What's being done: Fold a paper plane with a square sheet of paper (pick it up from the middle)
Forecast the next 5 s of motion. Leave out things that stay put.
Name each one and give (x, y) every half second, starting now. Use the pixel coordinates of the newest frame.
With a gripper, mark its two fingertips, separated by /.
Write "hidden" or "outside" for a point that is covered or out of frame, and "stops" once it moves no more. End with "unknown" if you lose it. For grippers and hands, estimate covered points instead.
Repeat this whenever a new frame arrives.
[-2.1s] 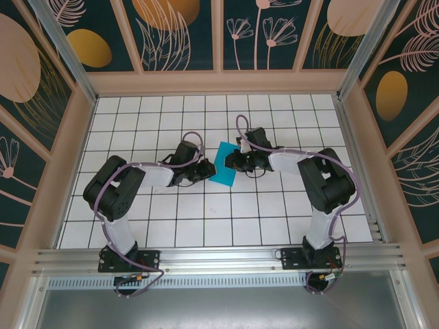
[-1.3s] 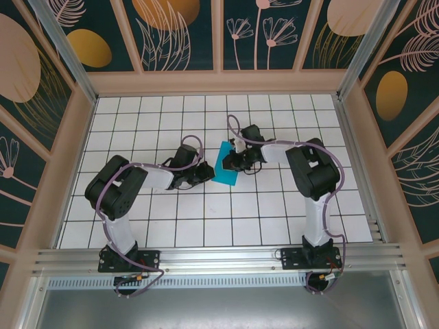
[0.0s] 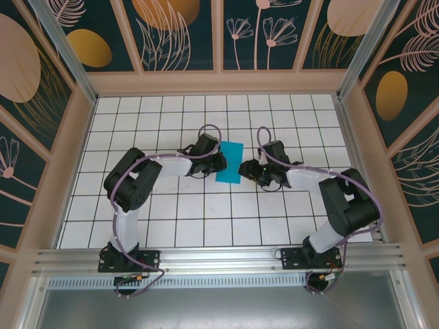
blue paper sheet: (230, 162) (225, 169) (224, 171) (224, 171) (225, 172) (229, 176) (231, 176) (231, 175) (233, 171) stops
robot's left gripper: (223, 165)/(224, 165) (219, 173)/(220, 173) (218, 175)/(219, 175) (218, 175)/(219, 175) (218, 175)/(219, 175) (223, 166)/(225, 165) (222, 171)/(223, 171) (223, 171)/(224, 171) (226, 169)/(227, 168) stops
robot's right gripper: (240, 172)/(248, 177) (237, 176)/(245, 181) (234, 183)/(241, 187) (232, 185)/(238, 189) (234, 182)/(235, 182) (244, 189)/(244, 189) (243, 187)/(246, 189) (240, 185)/(240, 185) (232, 176)/(233, 177) stops

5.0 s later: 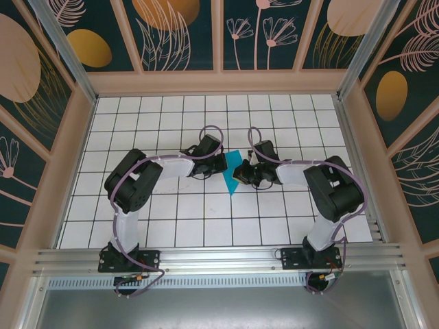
robot's left gripper: (224, 166)/(224, 166) (224, 166)/(224, 166) (224, 166)/(225, 166) (224, 166)/(225, 166) (224, 166)/(225, 166) (224, 166)/(225, 166) (224, 166)/(225, 166) (224, 166)/(225, 166) (214, 162)/(216, 161) (215, 164)/(216, 163) (225, 168)/(226, 168)

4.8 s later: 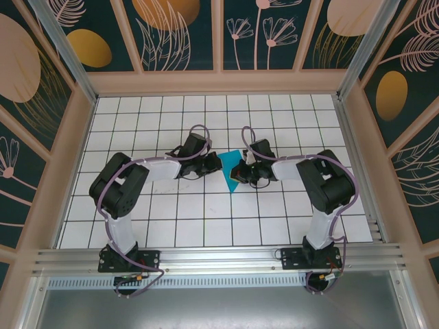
robot's left gripper: (221, 166)/(221, 166) (227, 171)/(227, 171) stops
robot's right gripper: (231, 177)/(231, 177) (231, 177)/(231, 177) (231, 177)/(231, 177) (231, 177)/(231, 177) (232, 185)/(232, 185) (232, 188)/(232, 188) (232, 191)/(232, 191) (229, 193)/(229, 193) (235, 183)/(236, 183) (237, 181)/(237, 181) (242, 172)/(242, 172)

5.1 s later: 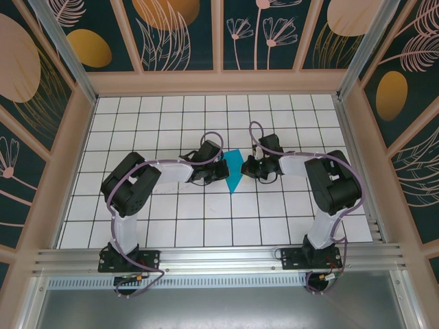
robot's left gripper: (226, 174)/(226, 174) (225, 174)/(226, 174) (225, 173)/(225, 173) (224, 172)/(224, 172) (224, 172)/(224, 172) (221, 172)/(222, 171) (227, 184)/(227, 184) (227, 187)/(227, 187) (225, 191)/(225, 191) (222, 184)/(222, 184) (224, 187)/(225, 187)
robot's right gripper: (242, 172)/(242, 172) (243, 166)/(243, 166) (243, 168)/(243, 168) (239, 173)/(239, 174) (236, 177)/(236, 177) stops

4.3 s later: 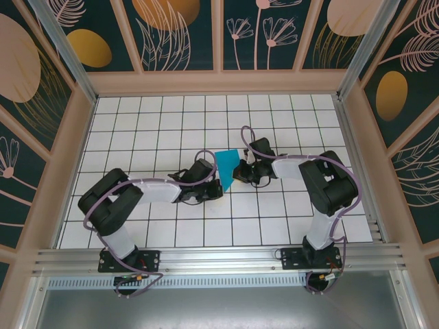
robot's left gripper: (221, 193)/(221, 193) (225, 184)/(225, 184) (224, 187)/(225, 187) (224, 187)/(224, 187) (224, 188)/(224, 188) (224, 187)/(224, 187) (224, 173)/(225, 173) (220, 176)/(221, 175) stops
robot's right gripper: (234, 177)/(234, 177) (234, 177)/(234, 177) (231, 180)/(232, 180) (229, 180)/(230, 180) (239, 171)/(239, 171) (244, 159)/(245, 159) (239, 171)/(243, 173) (240, 168)/(244, 171) (237, 168)/(241, 171) (234, 168)/(237, 170) (234, 168)/(234, 169)

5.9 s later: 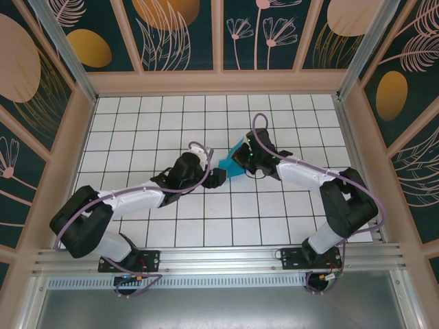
blue paper sheet: (234, 162) (232, 162) (231, 164) (230, 166) (230, 169) stops
robot's left gripper: (208, 166)/(224, 171) (206, 164)/(219, 173) (216, 170)/(225, 177) (220, 172)/(222, 173) (221, 174)/(222, 175) (222, 177)/(223, 177) (222, 180)/(224, 180) (223, 181)/(225, 182) (218, 179)/(224, 179) (221, 177)/(225, 177) (223, 181)/(226, 180)
robot's right gripper: (234, 158)/(234, 158) (232, 160)/(232, 160) (231, 165)/(231, 165) (230, 163)/(233, 167) (238, 157)/(245, 164) (231, 167)/(237, 171) (228, 169)/(235, 172) stops

